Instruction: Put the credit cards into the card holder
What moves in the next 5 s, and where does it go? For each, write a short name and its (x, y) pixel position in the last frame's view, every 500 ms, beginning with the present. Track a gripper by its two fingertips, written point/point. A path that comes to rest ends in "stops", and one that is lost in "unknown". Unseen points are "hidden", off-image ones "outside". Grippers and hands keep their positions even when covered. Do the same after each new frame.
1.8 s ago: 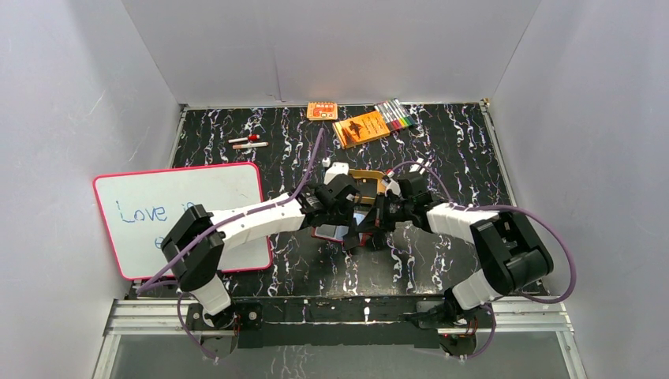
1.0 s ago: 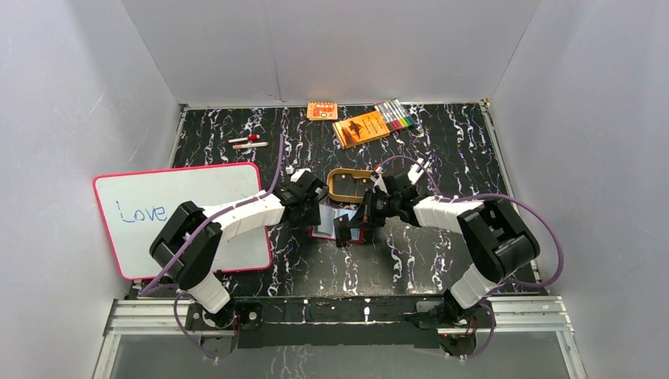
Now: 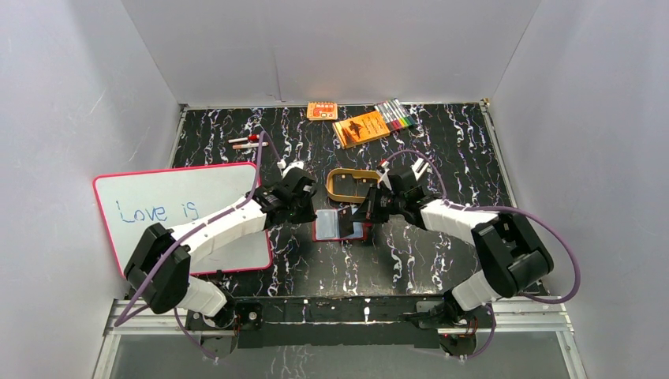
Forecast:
black credit card: (346, 221) (343, 221) (340, 222) (338, 222) (335, 221) (332, 221) (327, 223) stops
robot's left gripper: (309, 217)/(314, 216) (311, 221)/(313, 221) (305, 229)/(307, 229) stops
robot's right gripper: (351, 218)/(351, 218) (349, 219)/(349, 219) (348, 218)/(348, 218) (345, 218)/(345, 218) (343, 217)/(343, 217) (340, 218)/(340, 218) (334, 221)/(334, 221) (331, 225)/(331, 225) (328, 223)/(333, 226) (325, 224)/(331, 227) (339, 216)/(351, 219)

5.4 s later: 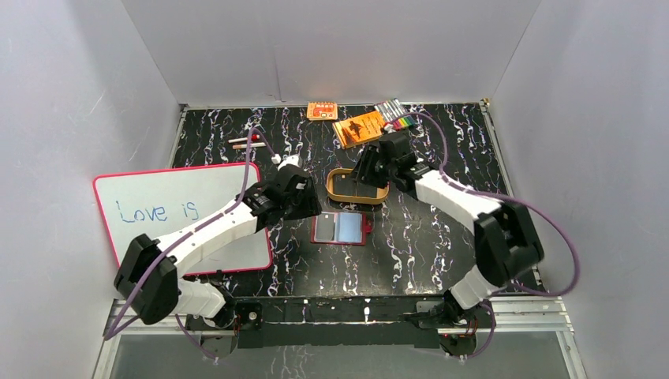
black credit card: (347, 185) (347, 185) (347, 185) (347, 185) (347, 185) (349, 185) (352, 181) (354, 176) (361, 206) (366, 233) (367, 238)
robot's left gripper: (303, 211)/(320, 208) (306, 214)/(323, 211) (307, 214)/(324, 211) (307, 215)/(324, 212) (307, 216)/(324, 213) (308, 216)/(323, 213) (306, 216)/(322, 214) (303, 216)/(319, 213) (301, 217)/(317, 215) (302, 228)/(316, 225) (302, 230)/(315, 228)
robot's right gripper: (349, 177)/(361, 181) (348, 180)/(360, 184) (346, 180)/(355, 184) (350, 182)/(353, 183) (353, 182)/(355, 182) (355, 179)/(355, 179) (355, 178)/(355, 178) (357, 171)/(357, 171) (365, 194)/(365, 194) (370, 225)/(370, 225) (373, 231)/(373, 231)

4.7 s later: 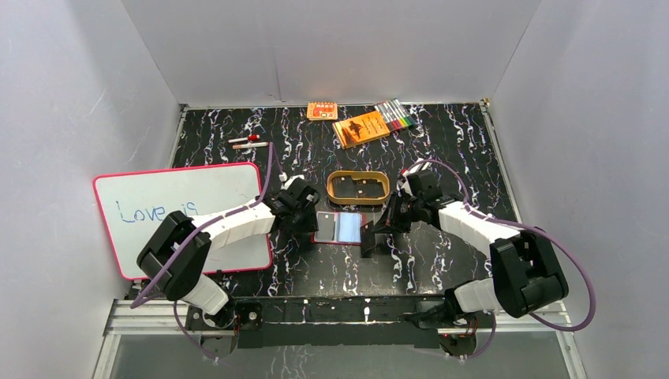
black credit card: (367, 239) (367, 237) (367, 236) (363, 239) (362, 237) (360, 237) (355, 238) (345, 237) (337, 234) (332, 232) (325, 232)
robot's left gripper: (301, 230)/(315, 228) (303, 230)/(316, 228) (303, 230)/(315, 228) (303, 231)/(316, 228) (305, 232)/(316, 230) (307, 233)/(316, 231) (308, 233)/(316, 232) (308, 233)/(316, 232) (308, 234)/(316, 232) (306, 230)/(317, 227) (311, 213)/(324, 211)
robot's right gripper: (373, 230)/(373, 230) (372, 231)/(372, 231) (372, 226)/(372, 226) (369, 231)/(369, 231) (367, 228)/(367, 228) (365, 228)/(365, 228) (361, 229)/(361, 229) (349, 228)/(349, 228) (341, 224)/(341, 224) (337, 224)/(337, 224) (327, 223)/(327, 223)

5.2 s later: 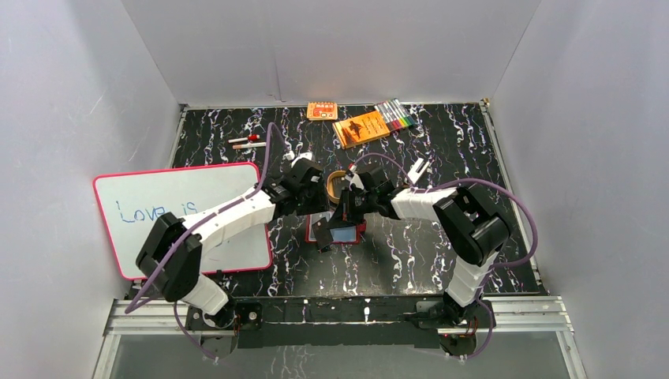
black credit card: (323, 233) (322, 233) (326, 232) (335, 232) (337, 232) (335, 229) (333, 227) (331, 225) (328, 223) (324, 224) (320, 226)
robot's left gripper: (314, 209)/(328, 207) (317, 211)/(330, 210) (315, 214)/(322, 213) (306, 215)/(314, 215) (299, 221)/(307, 221) stops
robot's right gripper: (327, 226)/(327, 226) (325, 225)/(325, 225) (328, 227)/(328, 227) (345, 224)/(345, 224) (343, 225)/(343, 225) (340, 223)/(340, 223) (337, 221)/(337, 221) (337, 219)/(337, 219) (335, 218)/(335, 218) (331, 219)/(331, 219) (326, 222)/(330, 224)

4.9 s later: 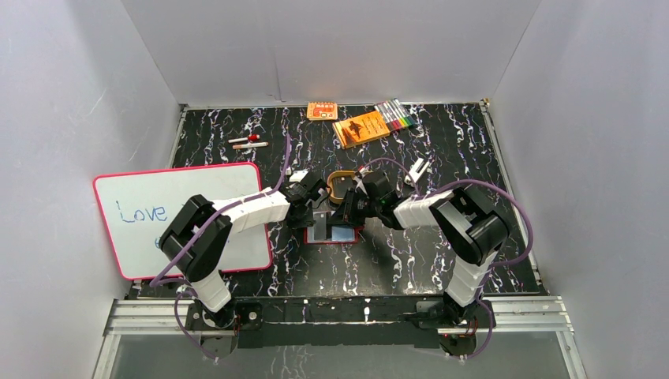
red card holder: (331, 227) (331, 227) (331, 227) (333, 228) (334, 229) (338, 229) (347, 229) (350, 232) stops
black credit card: (320, 226) (319, 226) (319, 226) (320, 227) (321, 228) (325, 229) (336, 229) hidden hidden hidden hidden
robot's left gripper: (299, 225)/(306, 225) (299, 226)/(306, 225) (299, 226)/(306, 225) (296, 226)/(309, 225) (298, 219)/(317, 216) (299, 222)/(317, 219) (303, 229)/(318, 227) (324, 235)/(332, 234) (325, 242)/(327, 241) (314, 246)/(316, 245) (313, 238)/(315, 238)
robot's right gripper: (328, 221)/(330, 223) (322, 222)/(328, 225) (318, 223)/(325, 226) (330, 215)/(345, 217) (355, 223)/(369, 224) (367, 226)/(369, 226) (376, 219)/(376, 219) (359, 221)/(359, 221) (348, 223)/(348, 223) (333, 221)/(343, 221) (348, 216)/(363, 216)

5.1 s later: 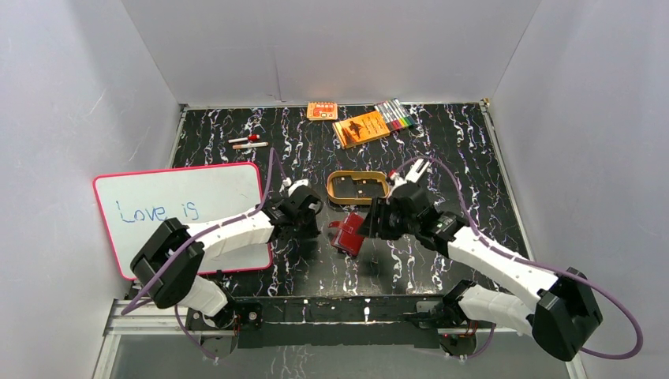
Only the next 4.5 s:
robot's left gripper: (314, 233)/(317, 233) (325, 239)/(327, 239) (334, 243)/(336, 243) (335, 249)/(337, 248) (330, 237)/(335, 236) (340, 231)/(342, 231) (338, 231)/(340, 231) (336, 232)/(337, 232) (335, 232)/(337, 232) (330, 234)/(332, 234)
robot's right gripper: (357, 232)/(369, 233) (360, 242)/(370, 245) (352, 234)/(363, 238) (349, 231)/(361, 233) (349, 231)/(361, 233) (348, 231)/(361, 233) (345, 232)/(361, 235) (345, 235)/(358, 239) (342, 234)/(350, 237) (344, 234)/(346, 235)

